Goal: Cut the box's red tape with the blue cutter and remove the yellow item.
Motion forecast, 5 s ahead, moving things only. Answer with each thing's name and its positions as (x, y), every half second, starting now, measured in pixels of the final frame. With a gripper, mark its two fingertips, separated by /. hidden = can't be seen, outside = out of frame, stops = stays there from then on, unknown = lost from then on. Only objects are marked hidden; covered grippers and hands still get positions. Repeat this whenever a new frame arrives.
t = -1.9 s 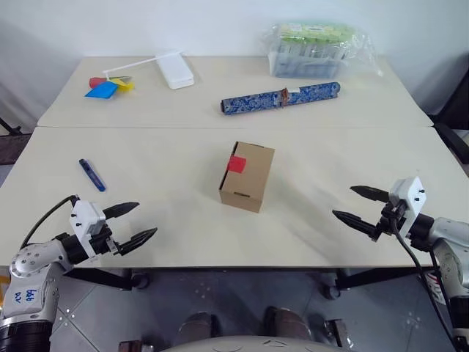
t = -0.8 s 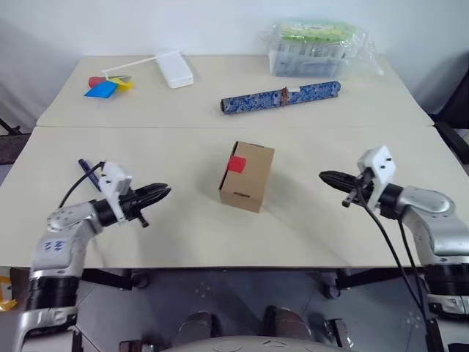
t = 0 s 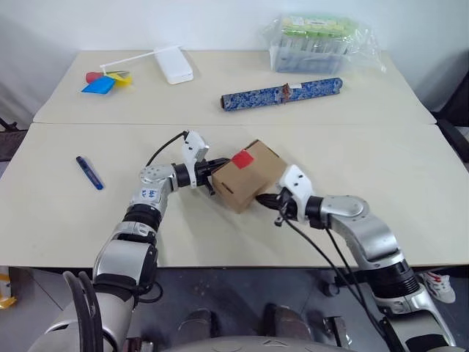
cardboard box with red tape: (248, 176) (240, 177) (240, 177) (240, 177) (238, 177) (244, 178) (253, 181) (257, 182) (258, 182) (260, 183) (262, 184)
left gripper: (229, 160)/(231, 162) (221, 156)/(222, 158) (182, 181)/(183, 183) (200, 191)/(200, 193) (205, 179)/(206, 181) (212, 167)/(213, 169) (221, 166)/(222, 168) (223, 167)/(224, 169) (214, 162)/(217, 165) (200, 155)/(207, 159) (185, 147)/(196, 154)
right gripper: (256, 197)/(256, 199) (240, 189)/(240, 191) (271, 150)/(271, 152) (278, 155)/(278, 157) (274, 177)/(274, 179) (272, 195)/(272, 197) (277, 203)/(277, 205) (282, 202)/(282, 204) (295, 189)/(292, 194) (313, 170)/(307, 181) (331, 151)/(322, 167)

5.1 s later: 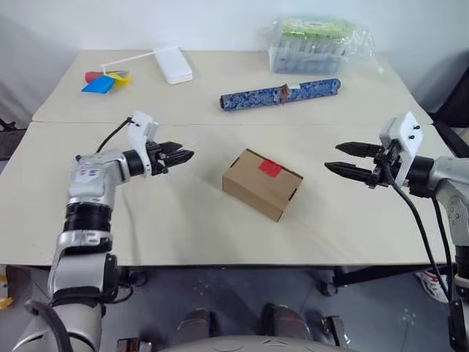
blue cutter: hidden (95, 169) (97, 169) (101, 164) (98, 167) hidden hidden hidden (96, 167) (169, 186) (210, 233)
left gripper: (182, 146)/(194, 153) (98, 135)/(132, 138) (70, 163)/(93, 157) (82, 175)/(106, 167) (58, 179)/(82, 171) (76, 178)/(103, 170) (89, 177)/(107, 172) (99, 176)/(103, 175) (95, 180)/(100, 180) (158, 196)/(160, 199) (192, 231)/(191, 236)
right gripper: (335, 147)/(325, 164) (320, 139)/(306, 169) (310, 139)/(299, 169) (307, 136)/(299, 168) (311, 138)/(303, 170) (307, 136)/(301, 169) (308, 135)/(301, 168) (309, 134)/(301, 167) (313, 138)/(305, 170) (314, 144)/(303, 177) (277, 210)/(276, 213)

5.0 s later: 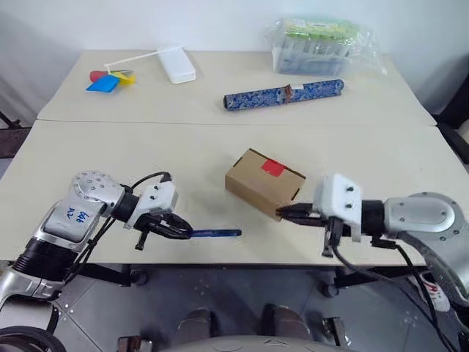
cardboard box with red tape: (263, 184) (263, 184) (260, 183) (254, 183) (251, 184) (251, 184) (251, 184) (254, 184) stops
blue cutter: (210, 233) (210, 235) (207, 237) (201, 243) (197, 243) (198, 243) (199, 243) (201, 241) (203, 240) (203, 239) (205, 200)
left gripper: (192, 231)/(191, 236) (194, 228)/(192, 233) (190, 232)/(188, 237) (183, 237)/(182, 242) (180, 238)/(179, 243) (180, 238)/(179, 243) (181, 237)/(180, 243) (183, 236)/(182, 242) (186, 235)/(185, 241) (186, 234)/(185, 240) (187, 198)/(187, 204)
right gripper: (277, 210)/(276, 213) (233, 237)/(232, 240) (224, 238)/(221, 249) (222, 241)/(220, 247) (218, 243)/(219, 249) (204, 240)/(205, 246) (199, 238)/(201, 246) (202, 237)/(203, 244) (206, 236)/(207, 242) (200, 235)/(202, 241) (225, 184)/(218, 195)

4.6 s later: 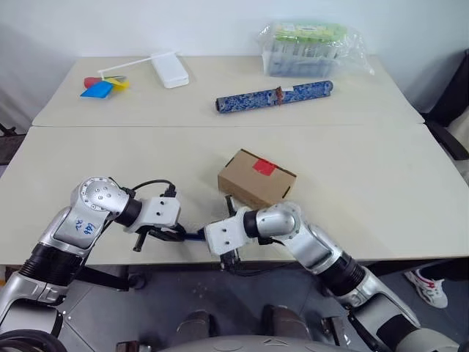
blue cutter: (203, 238) (206, 191) (208, 144) (218, 139) (223, 142) (224, 141) (225, 133) (291, 123) (297, 128) (290, 142) (282, 150)
left gripper: (186, 233)/(185, 239) (187, 189)/(187, 195) (188, 144)/(190, 151) (198, 139)/(199, 147) (203, 142)/(204, 150) (197, 137)/(200, 150) (162, 111)/(177, 151) (185, 137)/(196, 156) (232, 155)/(233, 158) (240, 165)/(240, 168) (243, 172)/(242, 175)
right gripper: (198, 231)/(200, 238) (232, 173)/(222, 184) (266, 114)/(244, 131) (243, 132)/(232, 140) (228, 139)/(225, 143) (231, 138)/(230, 141) (240, 130)/(240, 133) (302, 122)/(301, 125) (310, 127)/(309, 131) (301, 140)/(300, 144) (293, 148)/(293, 152)

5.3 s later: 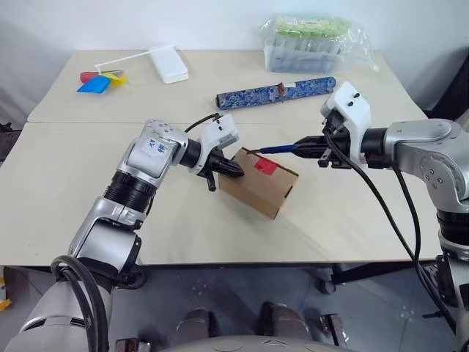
blue cutter: (280, 150) (281, 147) (279, 128) (279, 141) (282, 151) (286, 155) (289, 158) (298, 162) (308, 166) (320, 139) (337, 159)
right gripper: (292, 147)/(291, 151) (292, 144)/(292, 148) (292, 127)/(291, 131) (291, 139)/(290, 143) (293, 149)/(293, 153) (297, 153)/(297, 156) (302, 154)/(302, 159) (311, 158)/(312, 162) (319, 161)/(320, 166) (337, 135)/(336, 139) (353, 159)/(352, 164)

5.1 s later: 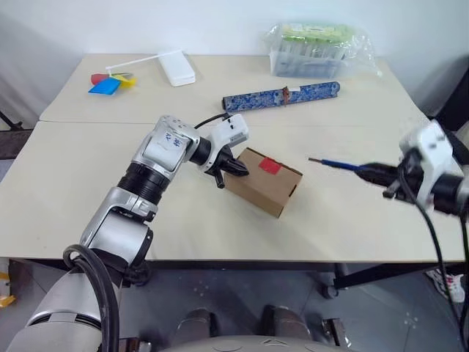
cardboard box with red tape: (262, 183) (262, 183) (262, 183) (262, 183) (255, 179) (255, 180) (257, 187) (259, 196) (258, 198) (259, 197) (261, 196)
blue cutter: (341, 166) (372, 186) (374, 199) stops
left gripper: (248, 172)/(248, 175) (247, 172)/(246, 175) (247, 172)/(246, 175) (248, 172)/(247, 175) (220, 136)/(219, 138) (212, 187)/(212, 189) (234, 195)/(233, 197) (235, 191)/(234, 194) stops
right gripper: (356, 167)/(355, 172) (383, 194)/(380, 197) (392, 208)/(361, 218) (359, 144)/(342, 158) (311, 153)/(310, 155) (293, 166)/(293, 169) (285, 183)/(285, 186) (286, 195)/(286, 197) (286, 187)/(286, 190) (283, 176)/(283, 178) (282, 174)/(282, 176)

